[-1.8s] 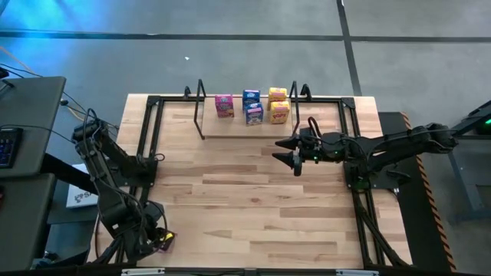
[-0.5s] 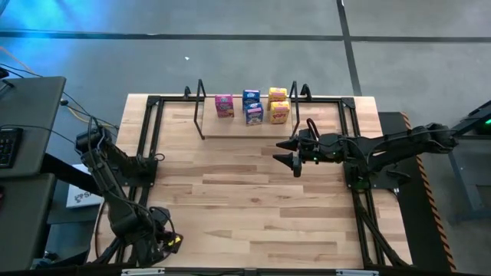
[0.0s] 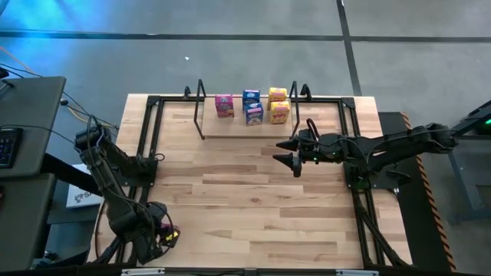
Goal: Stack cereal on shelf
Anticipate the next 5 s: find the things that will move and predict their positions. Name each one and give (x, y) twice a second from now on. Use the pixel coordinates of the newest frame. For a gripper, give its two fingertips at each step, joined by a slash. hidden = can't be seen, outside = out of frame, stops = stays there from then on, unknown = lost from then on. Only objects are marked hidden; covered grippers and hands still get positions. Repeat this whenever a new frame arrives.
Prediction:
pink cereal box: (162, 237) (164, 238) (163, 241) (162, 243) (174, 235) (207, 213) (225, 200) (227, 199) stops
robot's left gripper: (152, 233)/(165, 237) (159, 230)/(167, 236) (161, 232)/(161, 232) (152, 238)/(152, 238) (164, 232)/(164, 232) (203, 210)/(203, 210) (223, 194)/(223, 194) (203, 190)/(203, 190) (202, 196)/(202, 196) (211, 202)/(211, 202) (216, 204)/(216, 204)
robot's right gripper: (273, 156)/(276, 146) (273, 156)/(276, 146) (273, 156)/(276, 146) (273, 156)/(276, 146) (273, 156)/(276, 146) (274, 160)/(276, 151) (274, 169)/(273, 160) (258, 199)/(258, 197) (246, 203)/(246, 203) stops

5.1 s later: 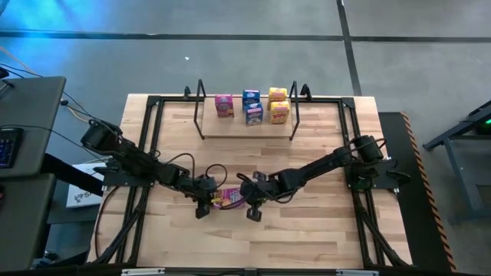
robot's left gripper: (216, 204)/(216, 204) (217, 203)/(217, 203) (225, 203)/(225, 203) (227, 205)/(227, 205) (211, 193)/(211, 193) (219, 181)/(218, 187) (227, 184)/(228, 196) (223, 190)/(234, 197) (230, 192)/(243, 197) stops
robot's right gripper: (244, 201)/(244, 201) (241, 200)/(241, 200) (235, 198)/(235, 198) (234, 196)/(234, 196) (251, 184)/(251, 184) (276, 172)/(276, 172) (298, 163)/(298, 163) (314, 160)/(314, 160) (315, 158)/(315, 158) stops

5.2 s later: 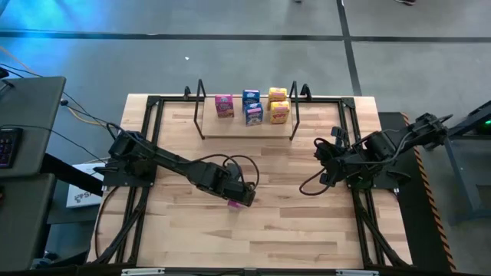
pink cereal box: (236, 197) (236, 197) (236, 197) (236, 196) (235, 193) (227, 157) (224, 123) (225, 114) stops
robot's left gripper: (232, 190)/(244, 195) (229, 189)/(241, 194) (230, 195)/(243, 201) (231, 195)/(242, 201) (234, 193)/(240, 198) (226, 162)/(231, 169) (220, 117)/(221, 126) (225, 122)/(224, 130) (226, 115)/(225, 123) stops
robot's right gripper: (315, 155)/(315, 155) (313, 155)/(313, 155) (313, 154)/(313, 154) (313, 154)/(313, 154) (313, 153)/(313, 153) (310, 152)/(310, 152) (298, 153)/(298, 153) (294, 148)/(294, 148) stops

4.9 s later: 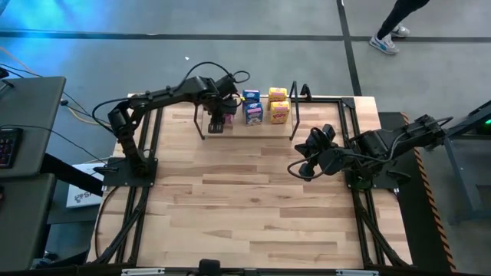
robot's left gripper: (224, 115)/(223, 122) (225, 113)/(225, 121) (226, 110)/(225, 120) (227, 103)/(227, 116) (234, 95)/(237, 106) (230, 123)/(230, 123) (212, 135)/(212, 135) (199, 142)/(199, 142) (195, 149)/(195, 149) stops
robot's right gripper: (295, 148)/(295, 148) (295, 148)/(295, 148) (295, 148)/(295, 148) (295, 147)/(295, 147) (296, 141)/(296, 141) (304, 140)/(304, 140) (302, 142)/(302, 142) (302, 144)/(302, 144) (302, 145)/(302, 145) (302, 158)/(302, 158) (307, 162)/(307, 162)

